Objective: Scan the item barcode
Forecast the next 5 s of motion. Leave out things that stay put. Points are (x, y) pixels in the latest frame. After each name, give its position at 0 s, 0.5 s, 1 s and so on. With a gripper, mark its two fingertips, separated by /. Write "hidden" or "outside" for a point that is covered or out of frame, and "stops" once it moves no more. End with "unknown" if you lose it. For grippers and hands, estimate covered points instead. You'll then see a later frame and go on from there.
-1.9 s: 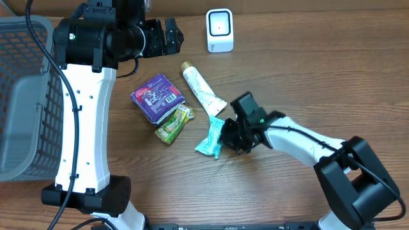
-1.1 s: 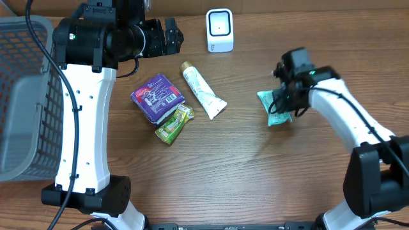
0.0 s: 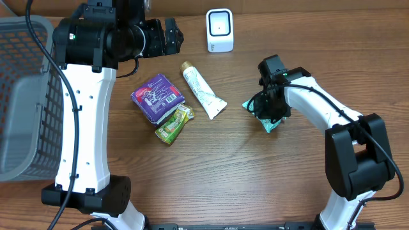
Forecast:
teal wipes packet: (263, 114) (267, 114) (270, 114) (272, 114) (266, 111) (259, 88) (249, 10) (231, 7) (225, 11) (228, 14) (236, 20)
robot's right gripper: (263, 118)/(268, 117) (288, 104)/(304, 105) (289, 106)/(304, 110) (275, 111)/(286, 114) (267, 117)/(267, 117) (277, 84)/(277, 84) outside outside (223, 14)/(223, 14) (227, 16)/(227, 16) (230, 19)/(230, 19)

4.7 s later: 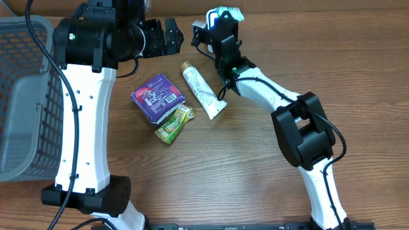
teal wipes packet: (229, 14) (241, 24) (258, 43) (290, 96) (296, 102) (298, 105) stops
white tube with gold cap: (204, 91) (204, 91) (204, 91) (204, 91) (204, 91) (204, 91) (204, 91) (203, 91) (206, 92) (223, 78) (245, 47)
robot's right gripper: (228, 15)/(228, 15) (236, 18)/(236, 18) (286, 52)/(286, 52) (306, 98)/(306, 98) (304, 97)/(321, 106) (230, 68)/(250, 58) (206, 93)/(223, 80) (196, 100)/(210, 90) (202, 99)/(204, 98) (226, 84)/(227, 84) (243, 62)/(244, 62)

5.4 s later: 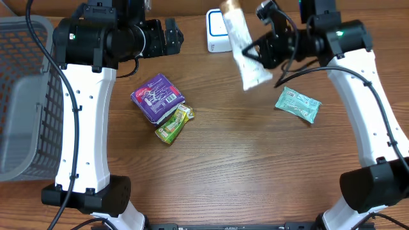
teal wipes packet: (298, 105) (298, 105) (298, 105) (298, 105) (299, 105) (300, 107) (322, 110) (344, 112) (348, 112) stops
white tube with gold cap: (245, 46) hidden hidden (236, 24) (248, 39) (270, 80) (298, 99) (312, 101) (301, 97) (297, 95) (297, 95)
green snack packet: (174, 124) (174, 124) (174, 124) (174, 124) (174, 124) (174, 124) (174, 124) (174, 124) (174, 124) (177, 124) (192, 123)
robot's right gripper: (245, 50)/(246, 50) (245, 12)/(245, 11) (247, 23)/(247, 23) (241, 26)/(242, 25) (269, 41)/(270, 40) (282, 97)/(282, 97) (301, 106)/(301, 106) (306, 111)/(331, 116) (232, 90)/(255, 92) (177, 123)/(201, 126) (187, 126)/(194, 127)

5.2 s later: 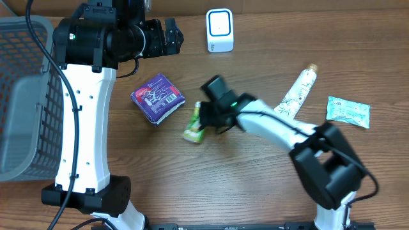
green snack packet: (197, 123) (242, 124) (258, 124) (250, 126) (245, 128) (244, 129) (247, 127) stops
robot's right gripper: (205, 120)/(207, 120) (245, 120)/(245, 120) (267, 116)/(267, 116) (224, 145)/(241, 129) (234, 118)/(266, 110) (239, 137)/(264, 133) (246, 144)/(251, 143) (263, 127)/(268, 124) (255, 137)/(266, 121) (232, 132)/(254, 114) (242, 126)/(266, 114)

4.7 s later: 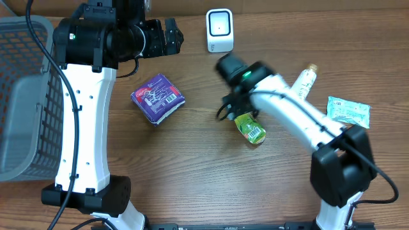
green snack packet: (249, 126) (249, 126) (249, 124) (250, 124) (250, 124) (244, 135) (235, 153) (235, 157) (235, 157) (229, 145) (227, 140)
robot's right gripper: (240, 114)/(267, 101) (238, 137)/(261, 123) (247, 129)/(256, 122) (243, 125)/(260, 114) (231, 111)/(247, 101) (230, 123)/(244, 113) (206, 160)/(217, 143) (245, 144)/(268, 139) (252, 170)/(252, 170) (247, 129)/(247, 129) (233, 113)/(252, 109)

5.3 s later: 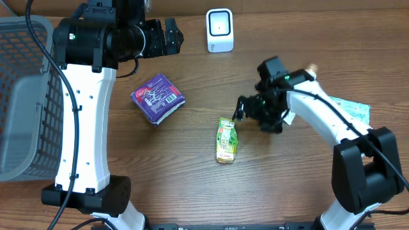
green snack packet: (227, 140) (224, 140) (241, 138) (257, 136) (253, 138) (244, 141) (240, 142) (240, 142) (236, 137) (257, 135) (277, 134)
robot's right gripper: (234, 125)/(262, 132) (214, 149)/(234, 157) (223, 152)/(232, 155) (259, 140)/(268, 139) (257, 146)/(270, 142) (222, 145)/(244, 136) (241, 135)/(267, 137) (240, 136)/(258, 149) (243, 137)/(244, 137) (256, 132)/(256, 132) (281, 130)/(281, 130)

